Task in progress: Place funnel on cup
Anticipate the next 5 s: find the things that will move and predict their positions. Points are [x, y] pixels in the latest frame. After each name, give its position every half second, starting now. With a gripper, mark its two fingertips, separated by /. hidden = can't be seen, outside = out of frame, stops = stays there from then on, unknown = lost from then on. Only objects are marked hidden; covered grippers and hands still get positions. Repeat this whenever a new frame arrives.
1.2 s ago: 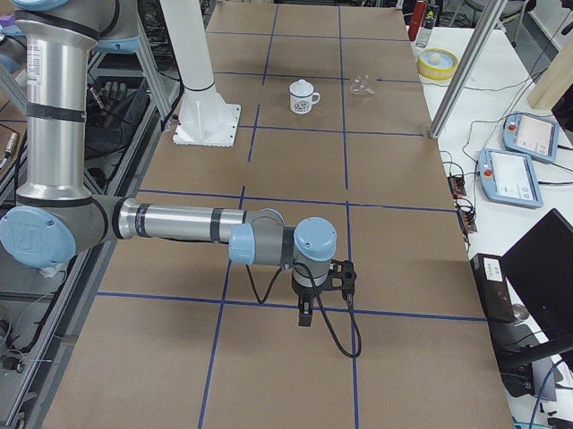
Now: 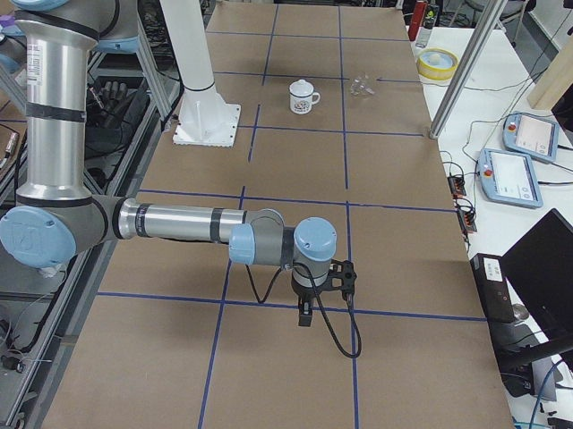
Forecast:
robot's left gripper: outside outside outside/[338, 6] [340, 31]/[343, 38] [324, 55]/[328, 62] [308, 68]/[313, 77] [301, 75]/[306, 85] [299, 79]/[303, 89] stops

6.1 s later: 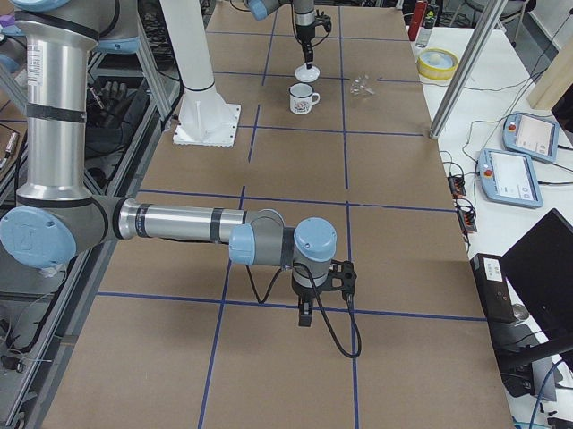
white lid: [307, 73] [305, 74] [302, 75] [300, 76] [299, 79] [298, 82] stops
robot's left gripper: [307, 60]/[308, 63] [303, 48]/[303, 51] [304, 64]/[304, 67] [300, 73]/[300, 77] [298, 77]/[298, 80] [297, 80]/[298, 83] [297, 80]/[298, 83] [298, 74]/[299, 83] [312, 60]/[316, 68] [329, 59]/[342, 58] [349, 68]/[363, 61]

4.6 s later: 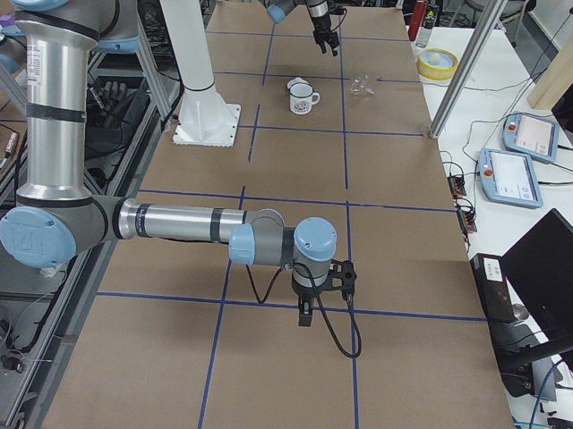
clear funnel: [361, 86] [361, 86] [361, 86] [362, 85] [363, 85] [363, 80] [361, 67] [348, 58] [330, 51] [315, 54] [304, 70]
robot's left gripper: [332, 60]/[345, 58] [351, 69]/[366, 62] [361, 76]/[375, 68] [362, 78]/[375, 70] [366, 78]/[371, 75] [369, 74]/[369, 73] [367, 58]/[368, 57] [345, 41]/[346, 41] [330, 42]/[331, 42] [323, 62]/[323, 63] [308, 81]/[308, 81]

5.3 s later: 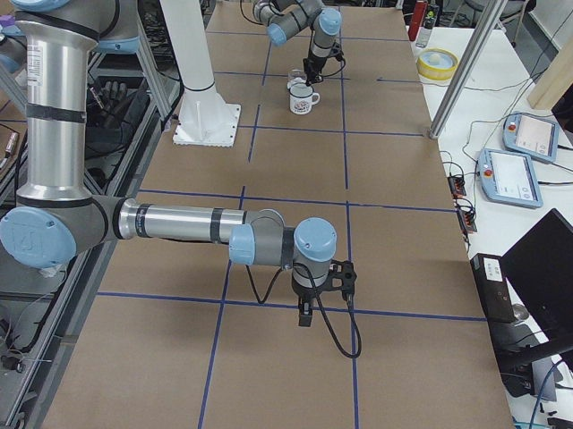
clear funnel: [298, 79] [300, 83] [301, 88] stops
robot's left gripper: [306, 87]/[306, 88] [307, 91]/[307, 92] [309, 94]/[310, 95] [309, 93]/[310, 95] [305, 77]/[313, 90] [320, 38]/[323, 50] outside/[331, 2] outside outside stops

